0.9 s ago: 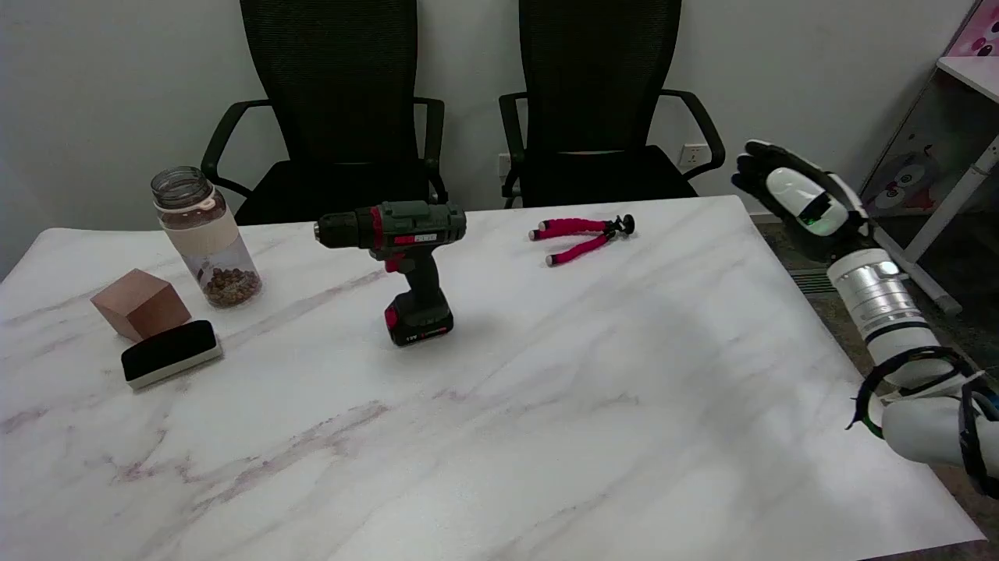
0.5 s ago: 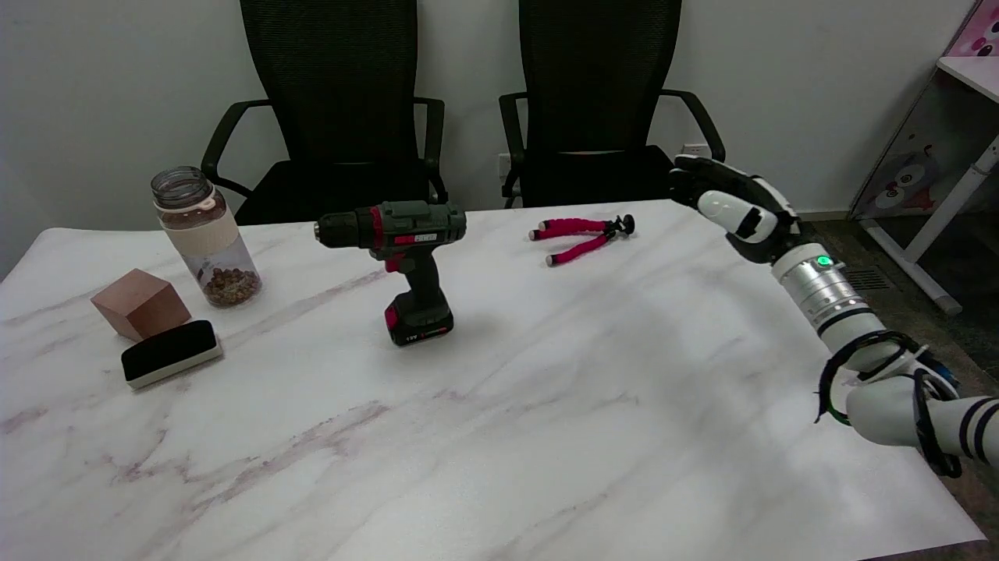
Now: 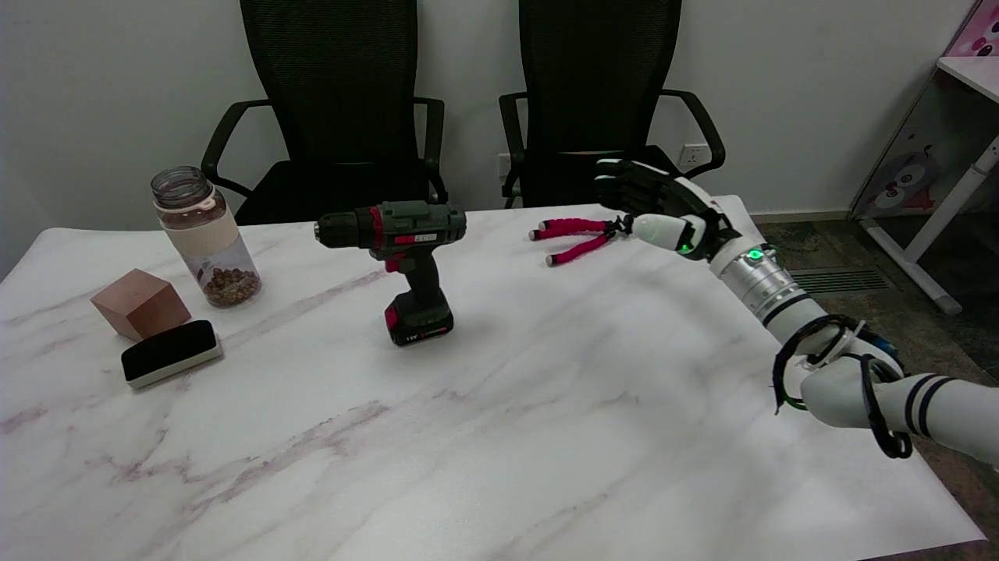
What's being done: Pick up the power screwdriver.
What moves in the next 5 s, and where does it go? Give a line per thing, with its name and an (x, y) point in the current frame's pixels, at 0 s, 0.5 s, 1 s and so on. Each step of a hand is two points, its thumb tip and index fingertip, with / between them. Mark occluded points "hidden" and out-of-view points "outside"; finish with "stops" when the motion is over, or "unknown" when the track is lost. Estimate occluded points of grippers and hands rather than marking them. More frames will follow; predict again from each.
five-fingered robot hand: (632, 226)/(596, 162) (564, 238)/(514, 161) (513, 250)/(455, 156) (487, 250)/(432, 158) (473, 262)/(426, 178) (460, 276)/(415, 196) (447, 287)/(407, 212) (434, 296)/(400, 229) (418, 304)/(390, 248) (400, 302)/(382, 267) (387, 298)/(378, 279)

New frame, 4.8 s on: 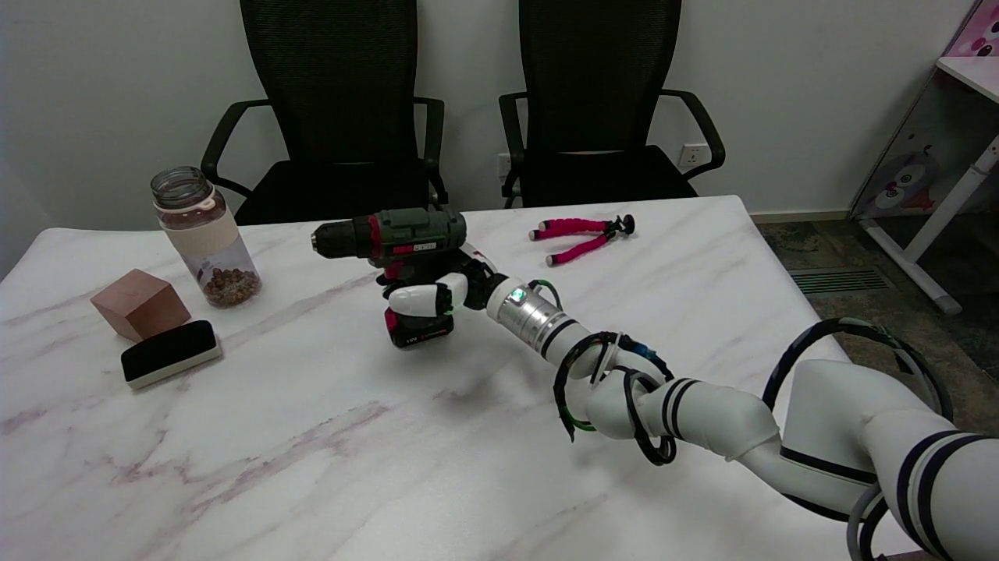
green and red power screwdriver: (398, 268) (398, 267) (399, 265) (400, 260) (398, 255) (398, 253) (394, 244) (386, 221) (382, 192) (384, 161) (384, 140)
five-fingered robot hand: (389, 301)/(378, 279) (384, 293)/(379, 280) (381, 282)/(378, 273) (377, 272)/(377, 263) (371, 263)/(375, 257) (366, 258)/(373, 253) (360, 248)/(369, 242) (351, 227)/(361, 220) (347, 203)/(356, 192) (354, 182)/(358, 163) (345, 160)/(355, 141)

